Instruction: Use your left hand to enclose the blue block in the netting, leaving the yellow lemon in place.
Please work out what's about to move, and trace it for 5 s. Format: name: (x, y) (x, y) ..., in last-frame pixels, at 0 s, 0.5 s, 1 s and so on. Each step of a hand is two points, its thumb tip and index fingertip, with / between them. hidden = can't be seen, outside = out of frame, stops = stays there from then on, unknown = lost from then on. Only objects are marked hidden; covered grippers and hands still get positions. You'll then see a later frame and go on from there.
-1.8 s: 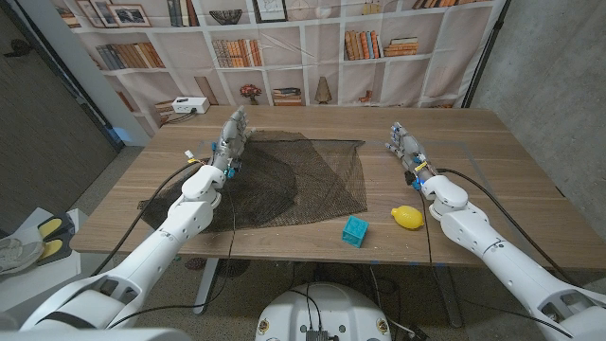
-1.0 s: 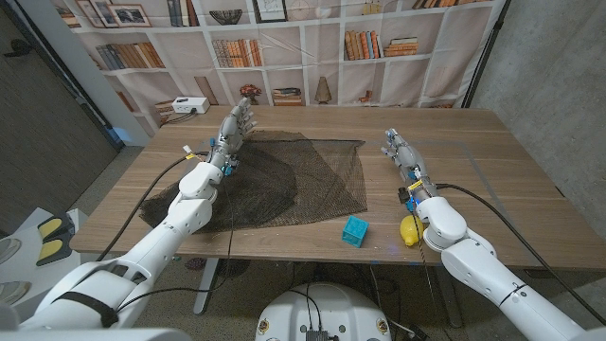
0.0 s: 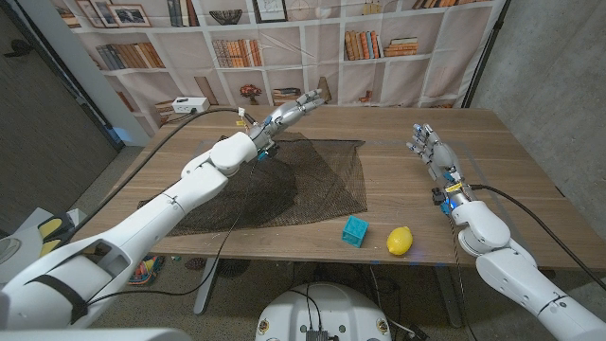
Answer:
yellow lemon: (400, 241) (389, 238) (394, 236) (398, 235) (402, 231) (405, 226) (401, 225) stops
left robot hand: (321, 102)/(320, 91) (340, 114)/(341, 97) (344, 137)/(354, 117) (349, 159)/(367, 138) (343, 180)/(370, 160) (330, 200)/(366, 185) (329, 211)/(364, 200) (329, 220)/(364, 211) (332, 225)/(366, 216) (332, 229)/(369, 223) (334, 232)/(369, 226)
right robot hand: (408, 144)/(417, 126) (412, 150)/(420, 131) (411, 149)/(419, 131) (410, 149)/(418, 131) (410, 150)/(419, 132) (412, 152)/(421, 134) (418, 155)/(428, 138) (424, 159)/(436, 143) (429, 163)/(442, 148) stops

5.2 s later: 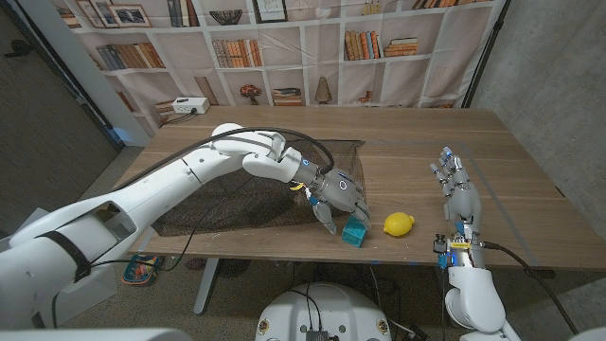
blue block: (354, 231) (354, 231) (353, 231) (349, 232) (350, 219) (359, 189) (360, 162) (351, 150) (338, 144) (320, 147) (304, 152)
left robot hand: (334, 233)/(369, 227) (335, 233)/(369, 231) (340, 231)/(368, 233) (339, 229)/(363, 234) (340, 215)/(364, 219) (347, 189)/(373, 185) (347, 163)/(374, 159) (340, 153)/(363, 146) (327, 148)/(347, 137) (310, 151)/(328, 139) (294, 155)/(310, 143)
right robot hand: (432, 166)/(445, 151) (431, 165)/(444, 150) (430, 166)/(443, 150) (429, 164)/(441, 148) (428, 162)/(440, 146) (425, 158)/(437, 141) (422, 151)/(432, 134) (414, 135)/(424, 116) (411, 118)/(421, 99) (417, 104)/(426, 84) (423, 99)/(432, 76)

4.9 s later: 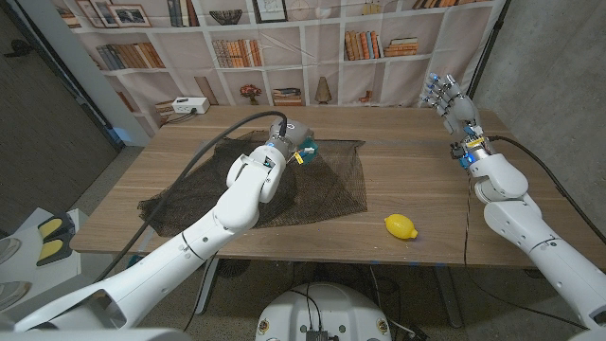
blue block: (306, 151) (291, 159) (278, 166) (269, 170) stops
left robot hand: (296, 154)/(312, 142) (281, 162)/(296, 150) (268, 168)/(282, 157) (258, 171)/(273, 162) (254, 171)/(272, 160) (249, 168)/(270, 158) (234, 166)/(258, 155) (222, 170)/(243, 160) (211, 175)/(228, 166) (200, 181)/(213, 173) (191, 190)/(202, 181)
right robot hand: (423, 99)/(432, 77) (425, 93)/(434, 68) (421, 88)/(430, 66) (417, 84)/(428, 64) (415, 85)/(426, 64) (414, 86)/(424, 66) (416, 85)/(426, 64) (417, 81)/(428, 59) (418, 77)/(429, 53) stops

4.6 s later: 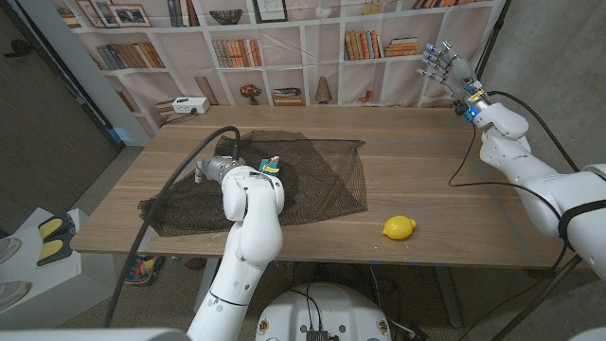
black mesh netting: (264, 184) (264, 184) (264, 184) (264, 184) (264, 184) (264, 184) (262, 183) (262, 182) (270, 181) (284, 179) (287, 178)
left robot hand: (198, 182)/(210, 174) (189, 192)/(200, 183) (180, 202)/(190, 192) (176, 209)/(174, 197) (172, 213)/(162, 206) (172, 216)/(164, 210) (169, 213)/(161, 208) (167, 209)/(158, 205) (171, 207)/(163, 202) (197, 197)/(189, 193) (202, 180)/(194, 174)

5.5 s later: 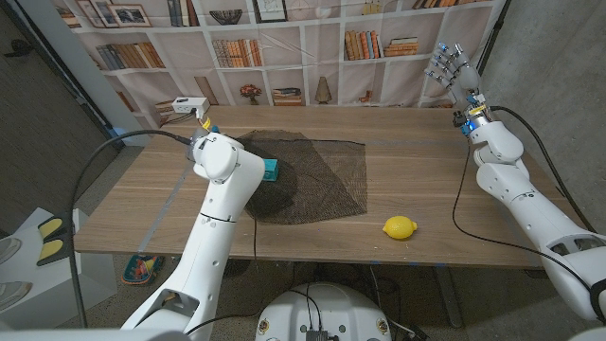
black mesh netting: (292, 176) (298, 174) (305, 172) stops
left robot hand: (204, 156)/(197, 150) (229, 138)/(228, 132) (254, 120)/(259, 114) (276, 124)/(284, 117) (285, 134)/(294, 130) (287, 141)/(299, 138) (277, 143)/(290, 140) (262, 147)/(272, 140) (252, 146)/(257, 137) (241, 129)/(237, 116) (229, 131)/(223, 116)

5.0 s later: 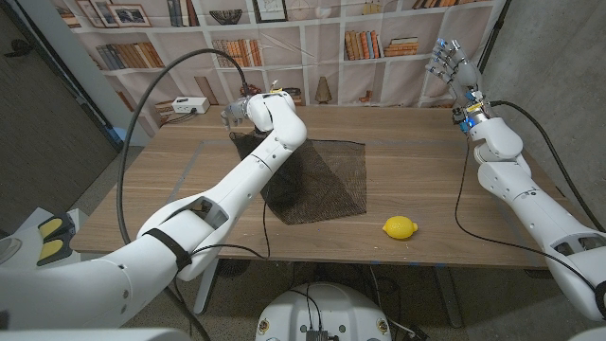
left robot hand: (229, 131)/(223, 116) (234, 139)/(228, 126) (238, 145)/(231, 135) (241, 146)/(234, 137) (251, 137)/(244, 129) (286, 128)/(293, 121) (298, 128)/(301, 118) (310, 128)/(309, 115) (322, 128)/(317, 112) (330, 124)/(328, 104) (337, 129)/(339, 110)

